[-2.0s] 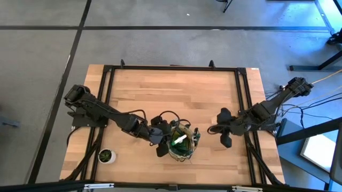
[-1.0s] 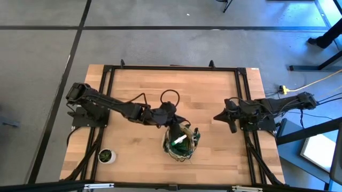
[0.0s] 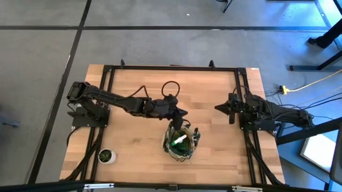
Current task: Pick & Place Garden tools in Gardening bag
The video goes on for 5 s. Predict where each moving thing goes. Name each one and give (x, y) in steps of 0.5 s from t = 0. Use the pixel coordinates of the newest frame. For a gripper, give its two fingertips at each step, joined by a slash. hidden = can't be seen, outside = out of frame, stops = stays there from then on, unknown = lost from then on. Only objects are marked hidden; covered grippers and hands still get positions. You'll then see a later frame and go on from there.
robot's left gripper: (187, 113)/(187, 113) (188, 110)/(188, 110) (189, 107)/(189, 107) (187, 101)/(187, 101) (166, 98)/(166, 98) (151, 99)/(151, 99) (141, 99)/(141, 99) (136, 99)/(136, 99) (136, 101)/(136, 101) stops

